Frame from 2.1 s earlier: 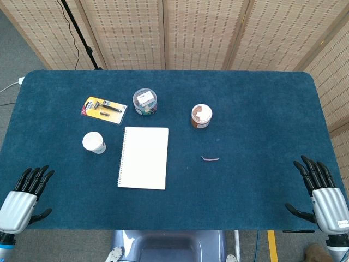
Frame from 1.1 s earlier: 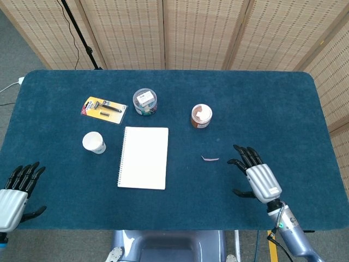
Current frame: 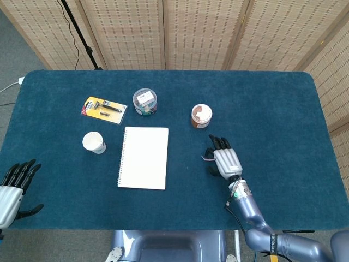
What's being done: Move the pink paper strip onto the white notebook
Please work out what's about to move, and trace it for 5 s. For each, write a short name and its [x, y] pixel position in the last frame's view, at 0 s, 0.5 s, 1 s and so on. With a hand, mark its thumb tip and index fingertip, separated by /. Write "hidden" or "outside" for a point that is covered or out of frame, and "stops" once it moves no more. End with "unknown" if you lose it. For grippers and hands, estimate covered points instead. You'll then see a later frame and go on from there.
pink paper strip: [210, 159] [210, 159] [210, 159] [210, 159] [210, 159] [207, 159] [197, 160] [167, 165] [152, 162] hidden hidden
left robot hand: [43, 205]/[41, 164] [43, 205]/[41, 164] [43, 205]/[40, 164] [42, 205]/[39, 164] [42, 205]/[39, 164] [42, 205]/[39, 164] [41, 205]/[38, 164] [39, 204]/[36, 163] [38, 203]/[34, 162] stops
right robot hand: [210, 167]/[206, 157] [211, 165]/[209, 156] [211, 162]/[210, 157] [212, 160]/[212, 157] [214, 160]/[213, 157] [211, 160]/[211, 157] [201, 161]/[201, 158] [173, 165]/[170, 161] [158, 162]/[154, 158] [153, 164]/[146, 157] [154, 167]/[141, 153]

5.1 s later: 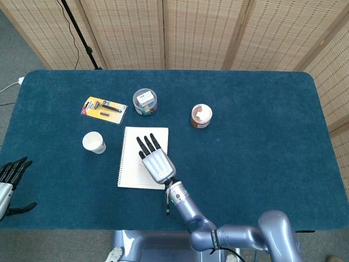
left robot hand: [37, 203]/[32, 161] [41, 199]/[38, 157] [69, 188]/[74, 147] [94, 186]/[106, 147] [115, 192]/[126, 154] [129, 191]/[136, 158] [136, 189]/[140, 159] [140, 189]/[143, 161] [142, 194]/[145, 166] [143, 197]/[146, 169] [140, 198]/[143, 171]
right robot hand: [154, 168]/[140, 152] [181, 160]/[165, 127] [229, 159]/[222, 123] [270, 174]/[273, 136] [284, 183]/[294, 143] stops

